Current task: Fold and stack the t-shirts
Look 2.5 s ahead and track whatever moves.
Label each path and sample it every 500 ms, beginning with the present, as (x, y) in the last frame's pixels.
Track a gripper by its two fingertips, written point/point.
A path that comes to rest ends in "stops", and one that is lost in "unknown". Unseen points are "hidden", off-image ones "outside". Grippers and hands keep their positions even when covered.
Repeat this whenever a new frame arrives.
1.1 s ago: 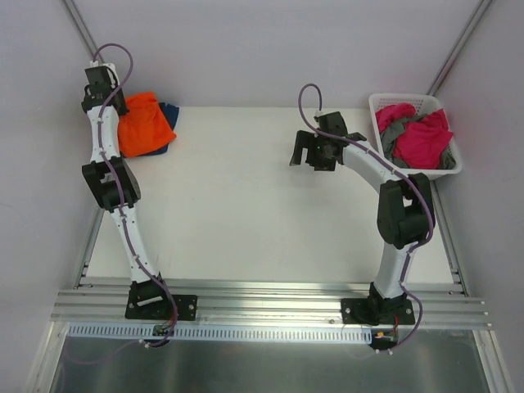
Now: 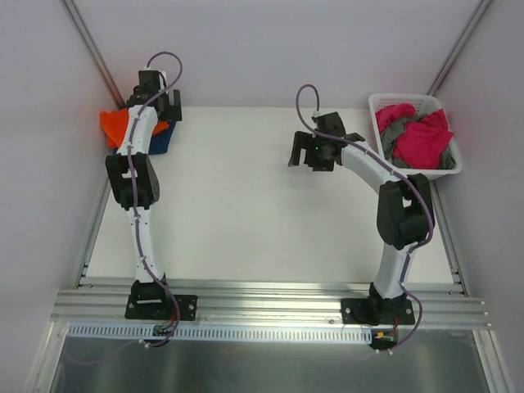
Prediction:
robot's left gripper: (151, 119)/(176, 118) (204, 125)/(230, 128) (206, 104)/(235, 109) (178, 132)/(207, 133) (152, 170)/(182, 172) (142, 183)/(171, 178)
robot's right gripper: (290, 164)/(313, 168) (319, 125)/(345, 128) (349, 118)/(376, 120) (382, 156)/(410, 161) (362, 190)/(386, 193) (370, 179)/(393, 189)

